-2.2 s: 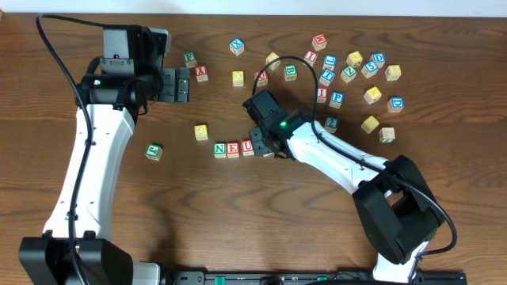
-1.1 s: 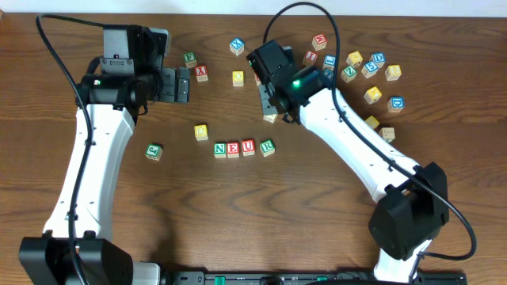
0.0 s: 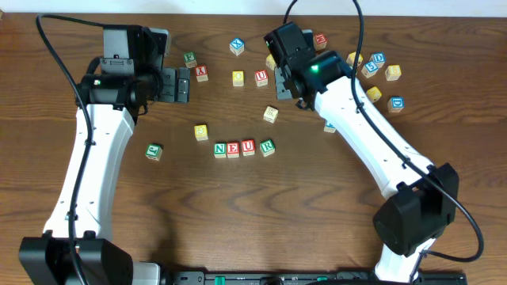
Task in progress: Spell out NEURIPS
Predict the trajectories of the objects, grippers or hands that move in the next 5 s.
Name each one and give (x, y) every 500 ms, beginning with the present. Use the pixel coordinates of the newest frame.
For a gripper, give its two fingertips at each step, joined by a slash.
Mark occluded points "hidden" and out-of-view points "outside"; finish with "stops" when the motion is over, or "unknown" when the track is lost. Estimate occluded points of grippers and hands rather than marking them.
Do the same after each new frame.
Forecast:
robot's right gripper: (287, 80)/(311, 78) (298, 79)/(327, 79) (307, 76)/(337, 79) (304, 86)/(330, 88) (316, 84)/(342, 87) (306, 89)/(333, 91) (303, 98)/(328, 98) (303, 97)/(328, 97) (307, 95)/(331, 96) stops

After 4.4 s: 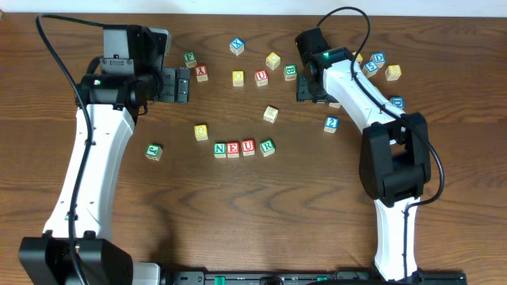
robot's right gripper: (307, 94)/(330, 95) (306, 93)/(330, 94) (307, 93)/(330, 94) (307, 93)/(330, 94) (307, 98)/(328, 98) (310, 97)/(325, 98) (311, 97)/(323, 98) (307, 97)/(317, 97) (305, 97)/(315, 97) stops

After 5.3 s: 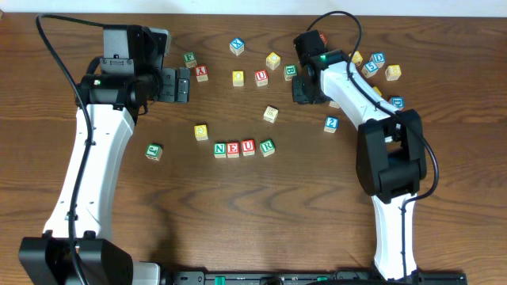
robot's right gripper: (306, 96)/(312, 96) (300, 93)/(306, 93) (287, 96)/(294, 95) (300, 118)/(307, 118) (293, 149)/(300, 148) (288, 144)/(295, 143) (285, 148)/(292, 147) (283, 152)/(290, 150) (282, 150)/(289, 149) (279, 152)/(287, 151) (277, 154)/(284, 152)

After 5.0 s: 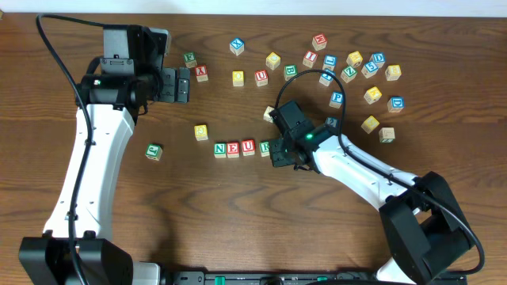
robot's right gripper: (277, 154)/(284, 152) (272, 156)/(280, 155) (279, 154)/(286, 152) (279, 154)/(286, 153) (277, 153)/(284, 151) (276, 153)/(285, 151) (274, 153)/(285, 151) (274, 153)/(285, 151) (274, 154)/(286, 152) (273, 150)/(284, 148) (267, 131)/(279, 129)

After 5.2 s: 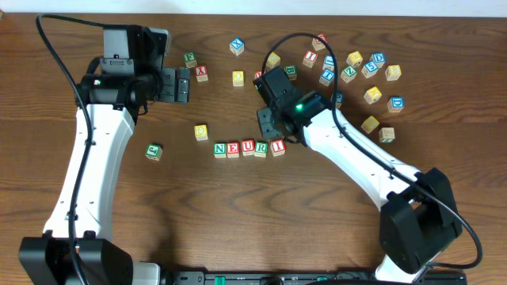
robot's right gripper: (268, 122)/(281, 119) (294, 99)/(310, 96) (320, 79)/(344, 81) (317, 90)/(343, 92) (324, 85)/(349, 88) (324, 94)/(348, 95) (326, 93)/(349, 96) (331, 92)/(354, 95) (326, 98)/(347, 100) stops

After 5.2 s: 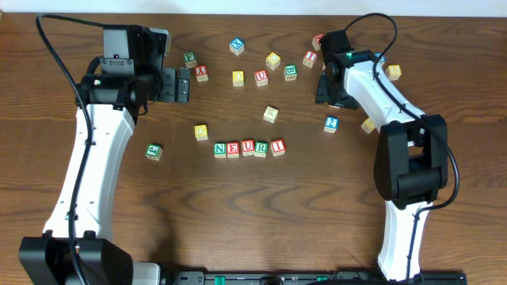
blue P block: (337, 100) hidden hidden (337, 100) (337, 100) (337, 100) (337, 97) (332, 93) (318, 98) (305, 103) hidden
robot's right gripper: (327, 98)/(347, 102) (328, 101)/(347, 105) (325, 99)/(345, 103) (328, 97)/(347, 101) (331, 98)/(344, 101) (333, 99)/(342, 101) (334, 97)/(341, 99) (334, 85)/(340, 86) (316, 96)/(323, 97) (298, 103)/(305, 102) (308, 125)/(315, 124)

